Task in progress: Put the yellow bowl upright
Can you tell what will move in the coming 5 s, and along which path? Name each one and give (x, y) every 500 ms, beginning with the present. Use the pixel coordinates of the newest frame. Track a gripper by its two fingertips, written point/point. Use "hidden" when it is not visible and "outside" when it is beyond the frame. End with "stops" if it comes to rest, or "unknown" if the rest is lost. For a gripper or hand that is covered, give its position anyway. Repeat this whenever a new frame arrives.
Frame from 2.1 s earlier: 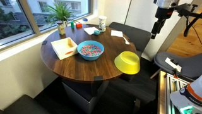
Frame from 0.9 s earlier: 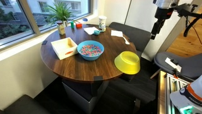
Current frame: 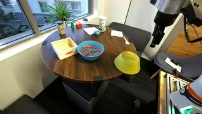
gripper: (153, 36)/(152, 46) (153, 36)/(152, 47) (153, 45)/(152, 58) (148, 57)/(150, 72) (148, 57)/(150, 71) (147, 56)/(149, 70) (142, 57)/(145, 72) (141, 59)/(144, 73) stops

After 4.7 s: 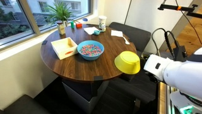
gripper: (141, 58)/(146, 72) (140, 59)/(144, 72) (140, 60)/(144, 72) (140, 58)/(142, 70) (138, 59)/(140, 71) (138, 58)/(139, 70) (137, 59)/(138, 71) (137, 58)/(137, 70) (136, 58)/(136, 69) (134, 58)/(135, 69) (132, 58)/(132, 69)

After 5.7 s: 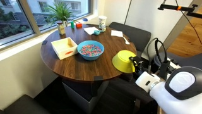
yellow bowl: (125, 61) (125, 60) (124, 58) (124, 53) (123, 48) (123, 45) (124, 45) (124, 45) (124, 45) (122, 44) (120, 45)
gripper: (130, 58)/(130, 68) (128, 55)/(128, 62) (128, 54)/(128, 60) (128, 47)/(127, 54) (127, 41)/(125, 49) (127, 38)/(125, 46) (131, 38)/(127, 44) (131, 38)/(127, 44) (130, 37)/(126, 42) (131, 38)/(126, 41) (130, 40)/(125, 41)

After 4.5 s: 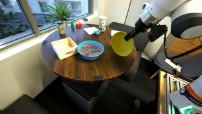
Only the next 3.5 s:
yellow bowl: (122, 44) (119, 45) (115, 46) (116, 45) stops
gripper: (131, 38)/(126, 41) (130, 40)/(125, 41) (131, 39)/(125, 41) (132, 37)/(124, 39) (133, 32)/(125, 34) (136, 27)/(127, 29) (137, 25)/(127, 27) (137, 25)/(127, 27)

